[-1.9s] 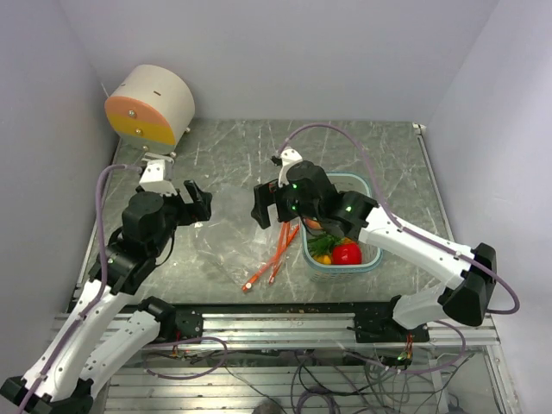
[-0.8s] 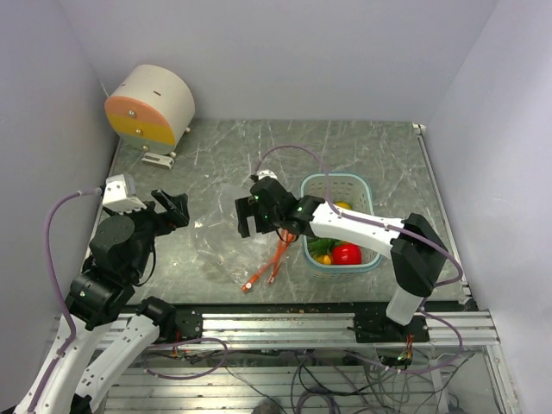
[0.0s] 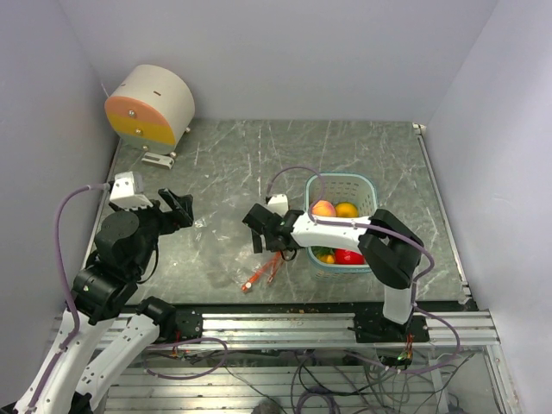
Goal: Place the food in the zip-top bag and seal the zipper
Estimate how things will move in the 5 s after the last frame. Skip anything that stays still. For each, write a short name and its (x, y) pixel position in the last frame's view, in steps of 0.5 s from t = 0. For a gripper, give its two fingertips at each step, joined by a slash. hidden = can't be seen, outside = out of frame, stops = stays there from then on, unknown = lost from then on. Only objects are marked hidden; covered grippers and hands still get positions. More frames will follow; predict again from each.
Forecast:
clear zip-top bag with orange zipper: (240, 235) (231, 235) (227, 233) (231, 225) (229, 227) (228, 228) (226, 231) (233, 231) (236, 231) (235, 235) (242, 226)
robot's left gripper: (159, 200)/(189, 194) (159, 200)/(190, 195) (182, 201)/(207, 198) (212, 210)/(232, 209) (229, 206)/(248, 203) (239, 206)/(258, 204) (246, 210)/(262, 210) (254, 212)/(254, 212) (241, 203)/(241, 203) (245, 205)/(245, 205) (211, 204)/(211, 204)
robot's right gripper: (263, 246)/(292, 242) (268, 241)/(272, 240) (266, 233)/(267, 232) (259, 223)/(260, 223) (254, 225)/(255, 225) (251, 227)/(252, 226) (250, 230)/(251, 229) (252, 227)/(254, 226) (256, 216)/(280, 204) (250, 219)/(265, 212) (284, 205)/(286, 204)

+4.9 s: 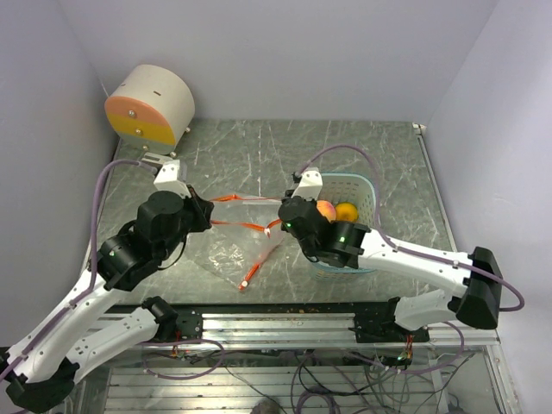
clear zip-top bag with orange zipper: (242, 227) (243, 223) (243, 221) (244, 222) (244, 223) (238, 219) (229, 213) (223, 212) (230, 227) stops
peach: (323, 212) (323, 212) (323, 212) (323, 212) (323, 212) (323, 213) (322, 214) (322, 216) (322, 216) (316, 215) (288, 210)
robot's left gripper: (211, 203)/(211, 203) (228, 205)/(249, 205) (227, 210)/(242, 209) (223, 218)/(241, 216) (239, 219)/(239, 219) (216, 194)/(216, 194) (232, 216)/(232, 216) (220, 191)/(220, 191) (241, 219)/(241, 219) (243, 216)/(243, 216) (245, 214)/(245, 214)
robot's right gripper: (284, 205)/(287, 205) (269, 205)/(270, 205) (269, 203)/(271, 203) (275, 205)/(276, 204) (274, 205)/(276, 205) (266, 210)/(281, 207) (259, 213)/(290, 203) (309, 188)/(342, 192) (313, 207)/(343, 209) (315, 210)/(331, 211) (300, 190)/(315, 186)

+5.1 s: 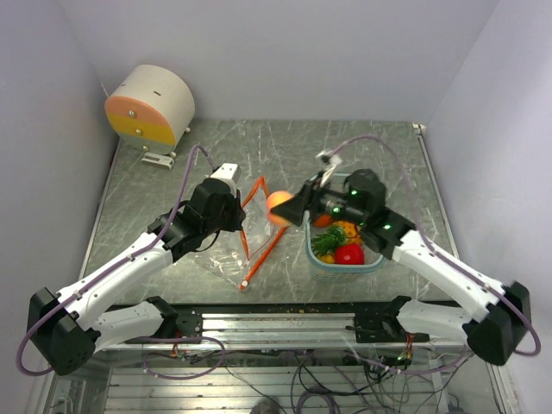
clear zip-top bag with orange zipper: (233, 226) (235, 227) (238, 228) (241, 231) (241, 231) (241, 233) (241, 233) (241, 233) (241, 233) (243, 233) (247, 234)
peach: (280, 209) (256, 224) (254, 225) (227, 249) (227, 249) (231, 248) (232, 248) (232, 248) (232, 248) (227, 254) (233, 257)
red apple: (349, 255) (349, 255) (349, 255) (349, 255) (349, 255) (347, 255) (329, 237) (311, 219) (276, 222) (268, 224) (262, 232)
robot's right gripper: (273, 209)/(284, 201) (251, 215)/(264, 209) (248, 214)/(274, 205) (279, 199)/(310, 194) (325, 227)/(359, 229) (328, 248)/(360, 251) (332, 237)/(355, 239) (302, 203)/(320, 201) (251, 213)/(265, 209) (251, 205)/(270, 204) (255, 197)/(285, 195)

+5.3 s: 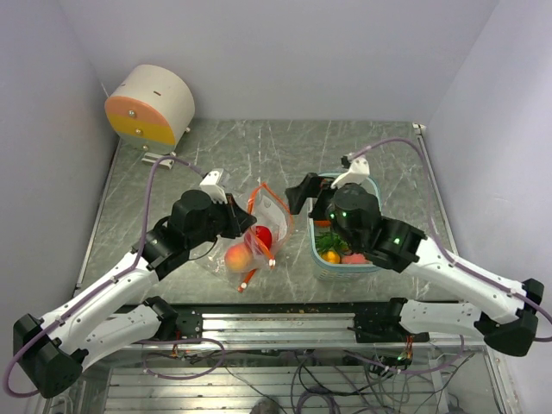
clear zip-top bag with orange zipper: (250, 235) (250, 232) (250, 230) (250, 230) (252, 230) (250, 226) (252, 224) (253, 222) (254, 221) (254, 222) (252, 225)
peach: (239, 258) (241, 254) (243, 251) (242, 251) (242, 250) (243, 246) stops
red apple: (258, 239) (261, 236) (263, 233) (263, 233) (265, 233) (264, 230) (266, 228) (268, 227) (268, 226) (267, 228) (268, 231)
orange: (325, 215) (325, 215) (324, 213) (320, 206) (319, 205) (319, 205) (319, 205) (320, 205) (320, 203) (321, 200) (324, 182)
light blue plastic basket: (348, 224) (348, 224) (347, 223) (343, 216) (342, 215) (342, 215) (342, 214) (342, 214) (341, 212) stops
toy pineapple with green leaves: (342, 235) (342, 235) (342, 235) (337, 229) (336, 228) (336, 228) (336, 227) (336, 227) (336, 225) stops
small yellow fruit: (330, 258) (330, 257) (329, 255) (326, 249) (325, 248) (325, 248) (325, 247) (325, 246) (323, 244) stops
pink fruit: (354, 260) (354, 260) (353, 259) (349, 252) (348, 251) (348, 251) (348, 251) (348, 250) (346, 248) stops
robot's left gripper: (256, 219)/(256, 219) (255, 216)/(255, 216) (255, 217)/(255, 217) (255, 217)/(255, 217) (259, 218)/(259, 218) (255, 212)/(255, 212) (262, 207)/(262, 207) (261, 205)/(261, 205) (260, 207)/(260, 207) (259, 208)/(259, 208) (261, 213)/(261, 213)
robot's right gripper: (288, 189)/(320, 191) (333, 215)/(365, 222) (333, 224)/(362, 230) (342, 220)/(347, 220) (329, 215)/(353, 218) (326, 206)/(355, 208) (317, 191)/(340, 193) (314, 200)/(337, 202) (310, 200)/(332, 202) (315, 197)/(335, 198) (320, 180)/(340, 182)

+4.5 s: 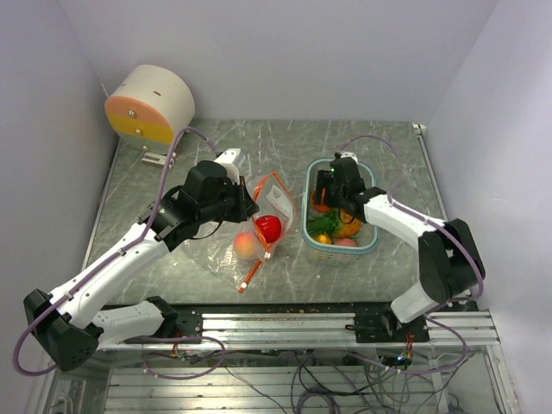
peach: (246, 245) (245, 247) (243, 245) (239, 242) (235, 245) (231, 246) (229, 241) (228, 238) (228, 237) (229, 235) (230, 233)
red apple: (267, 229) (268, 231) (269, 233) (263, 228) (259, 228) (255, 232) (254, 231) (254, 229) (254, 227) stops
orange: (322, 200) (324, 180) (272, 198) (279, 205) (276, 209) (272, 224) (270, 227) (268, 226) (268, 224) stops
green and yellow citrus fruit: hidden (343, 202) hidden hidden hidden (343, 202) (343, 201) hidden hidden hidden (269, 192)
robot's left gripper: (259, 208)/(259, 208) (262, 213)/(262, 213) (266, 215)/(266, 215) (263, 206)/(263, 206) (260, 206)/(260, 206) (253, 208)/(253, 208) (253, 208)/(253, 208) (251, 204)/(251, 204) (250, 202)/(250, 202) (253, 201)/(253, 201) (254, 198)/(254, 198)
robot's right gripper: (316, 196)/(336, 198) (319, 178)/(339, 180) (272, 197)/(285, 192) (277, 213)/(294, 210) (269, 188)/(297, 186) (319, 180)/(350, 188) (328, 194)/(358, 197) (332, 200)/(358, 202) (332, 190)/(355, 193) (308, 166)/(330, 167) (262, 192)/(276, 187)

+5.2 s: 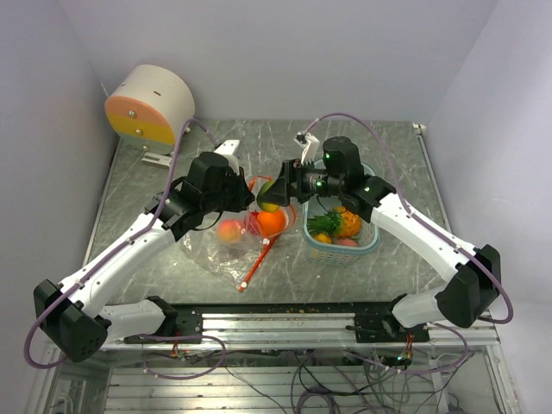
peach: (229, 232) (225, 229) (220, 228) stops
red apple: (257, 224) (252, 223) (246, 223) (241, 223) stops
orange: (271, 222) (268, 224) (264, 226) stops
green and yellow citrus fruit: (270, 196) (274, 207) (277, 215) (279, 222) (279, 222) (279, 223) (276, 226) (272, 221) (261, 213) (254, 208) (254, 207)
robot's right gripper: (262, 198)/(277, 193) (252, 198)/(275, 193) (254, 198)/(268, 194) (262, 195)/(279, 192) (272, 203)/(291, 196) (273, 222)/(289, 208) (272, 230)/(287, 216) (272, 222)/(283, 214) (256, 204)/(268, 198) (244, 212)/(270, 200) (269, 191)/(291, 186)

